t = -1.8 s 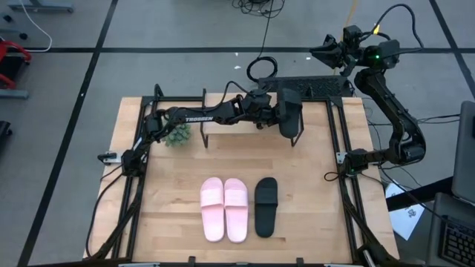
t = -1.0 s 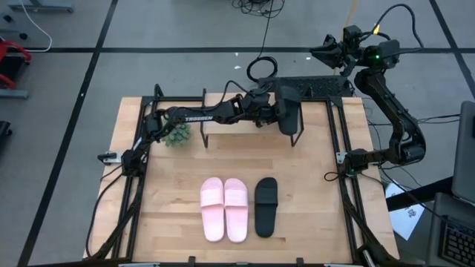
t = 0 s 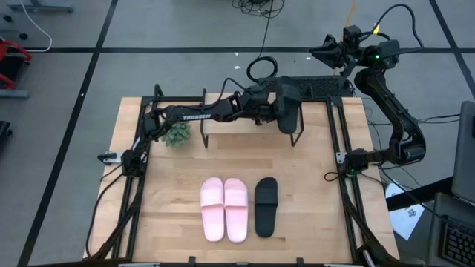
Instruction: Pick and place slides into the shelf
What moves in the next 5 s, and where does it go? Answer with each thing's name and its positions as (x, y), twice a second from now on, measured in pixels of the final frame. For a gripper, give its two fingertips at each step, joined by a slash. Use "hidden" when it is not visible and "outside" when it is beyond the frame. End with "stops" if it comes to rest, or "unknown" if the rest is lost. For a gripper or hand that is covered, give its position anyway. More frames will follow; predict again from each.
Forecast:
black slide sandal: (287, 107) (285, 106) (284, 111) (282, 111) stops
robot's left gripper: (286, 115)/(290, 113) (285, 115)/(291, 113) (283, 120)/(289, 118) (280, 122)/(287, 120) (269, 120)/(276, 118) (265, 120)/(273, 118) (254, 111)/(263, 110) (260, 115)/(268, 114) (264, 118)/(272, 117) (264, 118)/(272, 117) (266, 115)/(273, 113)
robot's right gripper: (312, 53)/(310, 51) (312, 53)/(310, 51) (312, 53)/(310, 51) (312, 53)/(310, 51) (312, 53)/(310, 51) (312, 54)/(310, 52) (304, 71)/(301, 69) stops

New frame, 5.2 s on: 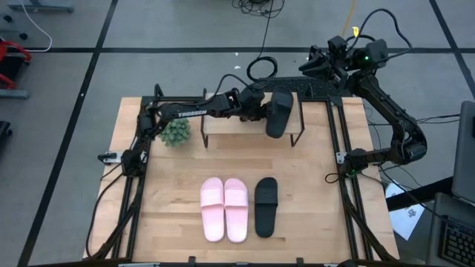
robot's left gripper: (269, 115)/(276, 114) (273, 116)/(281, 114) (271, 113)/(279, 111) (273, 109)/(280, 107) (264, 103)/(272, 102) (263, 102)/(268, 100) (269, 102)/(269, 102) (272, 105)/(272, 105) (275, 106)/(275, 106) stops

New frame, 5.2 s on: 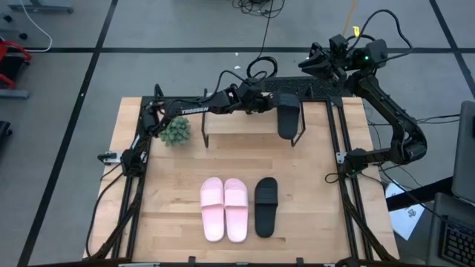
robot's left gripper: (278, 105)/(278, 105) (271, 110)/(271, 110) (274, 116)/(274, 116) (277, 115)/(277, 115) (277, 117)/(277, 117) (278, 118)/(278, 118) (278, 118)/(278, 118) (277, 116)/(277, 116) (243, 85)/(243, 85) (200, 91)/(200, 91) (167, 86)/(167, 86)
robot's right gripper: (302, 69)/(299, 66) (302, 69)/(299, 66) (302, 69)/(299, 66) (302, 69)/(299, 66) (299, 74)/(296, 70) (298, 73)/(295, 70) (298, 73)/(295, 70) (298, 73)/(295, 70) (309, 86)/(305, 81) (319, 122)/(313, 117) (284, 154)/(281, 150)

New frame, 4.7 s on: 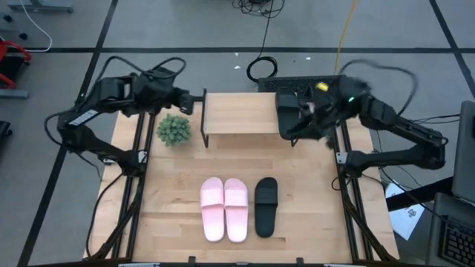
robot's left gripper: (188, 91)/(188, 91) (164, 86)/(164, 86) (163, 83)/(163, 84) (167, 87)/(167, 87) (167, 87)/(167, 87) (167, 87)/(167, 87) (166, 87)/(168, 88) stops
robot's right gripper: (291, 137)/(288, 133) (282, 165)/(282, 161) (279, 204)/(281, 201) (279, 215)/(281, 211) (280, 212)/(282, 209) (273, 217)/(275, 214) (278, 198)/(280, 195) (278, 202)/(280, 198) (281, 203)/(282, 199) (276, 196)/(277, 192) (274, 187)/(276, 183)

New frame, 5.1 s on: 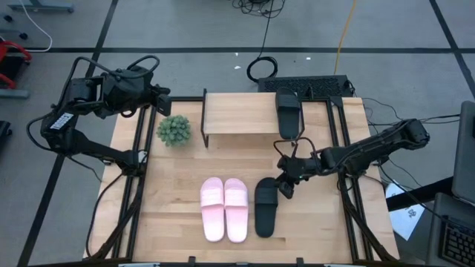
robot's right gripper: (274, 187)/(276, 182) (275, 191)/(278, 184) (274, 193)/(276, 187) (274, 197)/(275, 190) (274, 193)/(275, 187) (274, 207)/(275, 200) (269, 207)/(269, 200) (276, 216)/(278, 209) (275, 209)/(277, 202) (273, 210)/(275, 204) (276, 203)/(278, 197)

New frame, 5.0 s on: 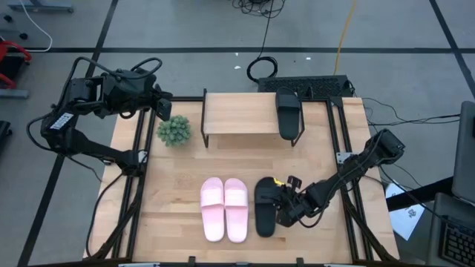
robot's right gripper: (276, 203)/(278, 197) (269, 200)/(271, 194) (268, 204)/(270, 197) (268, 208)/(270, 201) (271, 205)/(273, 198) (269, 202)/(271, 196) (268, 204)/(270, 198) (270, 201)/(272, 195) (268, 201)/(270, 195) (268, 194)/(269, 192) (266, 186)/(266, 186)

